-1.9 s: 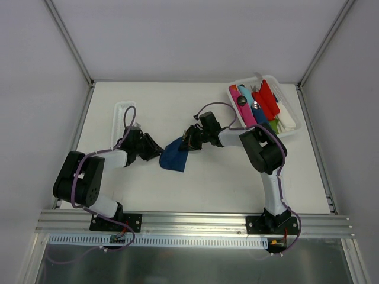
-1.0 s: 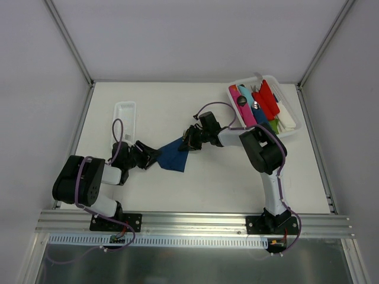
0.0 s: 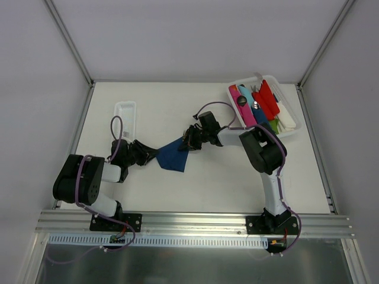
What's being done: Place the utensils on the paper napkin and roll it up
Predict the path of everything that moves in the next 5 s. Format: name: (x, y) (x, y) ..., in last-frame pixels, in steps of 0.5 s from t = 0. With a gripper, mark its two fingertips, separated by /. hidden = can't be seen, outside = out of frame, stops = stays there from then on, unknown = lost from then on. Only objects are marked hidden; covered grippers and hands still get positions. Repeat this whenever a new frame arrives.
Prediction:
dark blue paper napkin: (174, 155) (175, 154) (178, 155) (178, 155) (178, 154) (178, 154) (177, 154) (176, 155) (180, 155) (181, 155) (183, 155)
robot's left gripper: (157, 153)/(158, 150) (161, 146)/(161, 146) (177, 152)/(177, 152) (176, 157)/(176, 157) (175, 157)/(175, 157) (175, 157)/(175, 157) (174, 156)/(175, 156) (177, 154)/(177, 153) (188, 154)/(188, 153) (191, 160)/(191, 160) (190, 161)/(190, 161)
robot's right gripper: (179, 149)/(179, 149) (179, 149)/(179, 149) (179, 150)/(179, 150) (179, 150)/(179, 150) (182, 147)/(183, 147) (183, 148)/(184, 149) (183, 151)/(184, 151) (183, 152)/(183, 152) (183, 152)/(183, 152) (183, 152)/(183, 152) (186, 149)/(187, 149)

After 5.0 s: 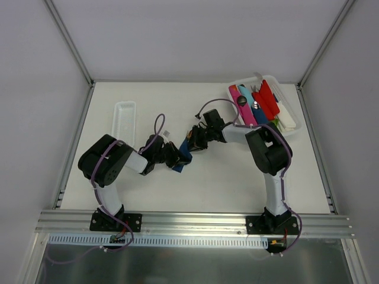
robot's left gripper: (190, 161)/(190, 161) (190, 162)/(191, 161) (191, 162)/(192, 161) (187, 162)/(191, 159) (185, 153)/(188, 152) (183, 163)/(185, 162) (180, 169)/(183, 167) (178, 167)/(182, 166) (180, 162)/(182, 161) (180, 167)/(181, 167) (181, 164)/(183, 162)
robot's right gripper: (185, 151)/(186, 151) (194, 138)/(195, 138) (185, 146)/(185, 147) (186, 152)/(187, 152) (187, 152)/(187, 152) (187, 152)/(188, 152) (186, 153)/(187, 153) (186, 153)/(186, 153) (186, 153)/(186, 153) (184, 151)/(185, 151) (182, 150)/(182, 150)

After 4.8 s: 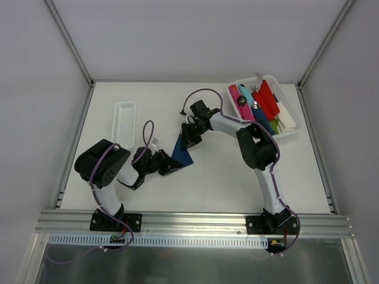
dark blue paper napkin: (181, 154) (180, 155) (180, 155) (182, 155) (184, 154) (186, 154) (186, 157) (186, 158) (187, 159) (187, 159) (184, 157)
robot's left gripper: (182, 166)/(182, 166) (173, 144)/(178, 141) (169, 156)/(175, 153) (176, 152)/(181, 150) (180, 151)/(182, 150) (182, 152)/(182, 151) (181, 155)/(182, 154) (182, 157)/(182, 156) (181, 157)/(182, 156) (180, 158)/(182, 156) (171, 156)/(176, 152)
robot's right gripper: (182, 150)/(183, 150) (182, 150)/(182, 150) (182, 150)/(183, 150) (183, 150)/(183, 150) (184, 150)/(184, 150) (185, 149)/(187, 149) (188, 150)/(193, 150) (186, 148)/(192, 148) (185, 149)/(188, 149) stops

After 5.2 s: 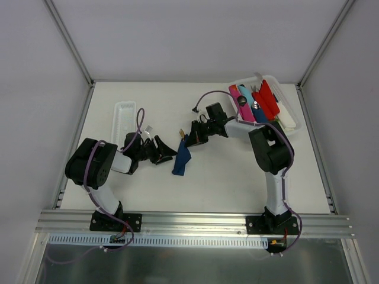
dark blue paper napkin: (182, 156) (181, 153) (182, 153) (184, 152) (185, 151) (182, 156) (181, 156) (171, 139) (160, 127) (157, 126) (161, 127)
shiny copper spoon: (181, 151) (181, 149) (181, 148) (181, 147) (181, 146) (179, 150) (177, 150) (165, 134) (152, 123) stops
robot's left gripper: (172, 156)/(177, 152) (173, 158)/(177, 153) (173, 159)/(177, 154) (174, 150)/(176, 151) (176, 145)/(177, 147) (182, 149)/(183, 152) (182, 150)/(182, 150) (172, 131)/(173, 132) (153, 118)/(154, 118) stops
robot's right gripper: (185, 146)/(185, 146) (183, 143)/(183, 143) (183, 143)/(183, 143) (184, 141)/(184, 141) (184, 142)/(184, 142) (180, 147)/(180, 147) (180, 147)/(180, 147) (188, 124)/(190, 124) (185, 118)/(189, 118) (173, 134)/(178, 130) (178, 127)/(178, 127)

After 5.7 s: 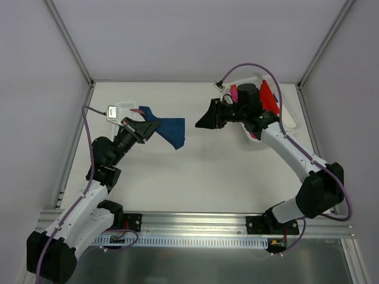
dark blue paper napkin: (166, 127) (167, 127) (171, 126) (174, 125) (175, 125) (174, 125) (174, 125) (173, 125) (173, 127) stops
shiny copper spoon: (155, 125) (157, 125) (160, 123) (163, 122) (164, 121) (164, 120) (164, 120) (163, 120) (163, 121) stops
robot's left gripper: (159, 120)/(159, 120) (162, 120)/(162, 120) (167, 118)/(167, 118) (168, 118)/(168, 118) (169, 118)/(169, 118) (164, 117)/(167, 116) (165, 114)/(168, 114) (168, 111)/(168, 111) (168, 113)/(168, 113) stops
robot's right gripper: (195, 125)/(197, 125) (188, 126)/(196, 116) (184, 129)/(191, 123) (176, 137)/(183, 130) (178, 134)/(178, 134) (180, 128)/(180, 128) (177, 132)/(177, 132) (176, 133)/(176, 133) (191, 121)/(193, 120) (187, 119)/(190, 115) (178, 137)/(185, 129)

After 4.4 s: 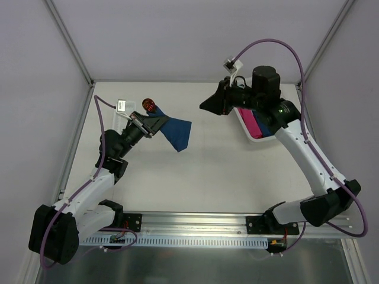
dark blue paper napkin: (172, 128) (172, 128) (171, 128) (171, 128) (172, 130) (171, 129) (170, 128) (169, 127) (170, 126) (179, 122) (234, 102)
shiny copper spoon: (163, 123) (163, 123) (164, 122) (164, 122) (164, 124) (164, 123) (164, 122) (164, 121) (165, 120) (174, 116) (230, 96)
robot's right gripper: (200, 106)/(201, 105) (180, 135)/(186, 128) (176, 138)/(183, 129) (174, 137)/(182, 129) (181, 120)/(193, 109) (172, 133)/(180, 125) (171, 138)/(178, 132) (171, 136)/(175, 134) (171, 135)/(172, 134) (179, 130)/(179, 130) (233, 111)/(233, 111)

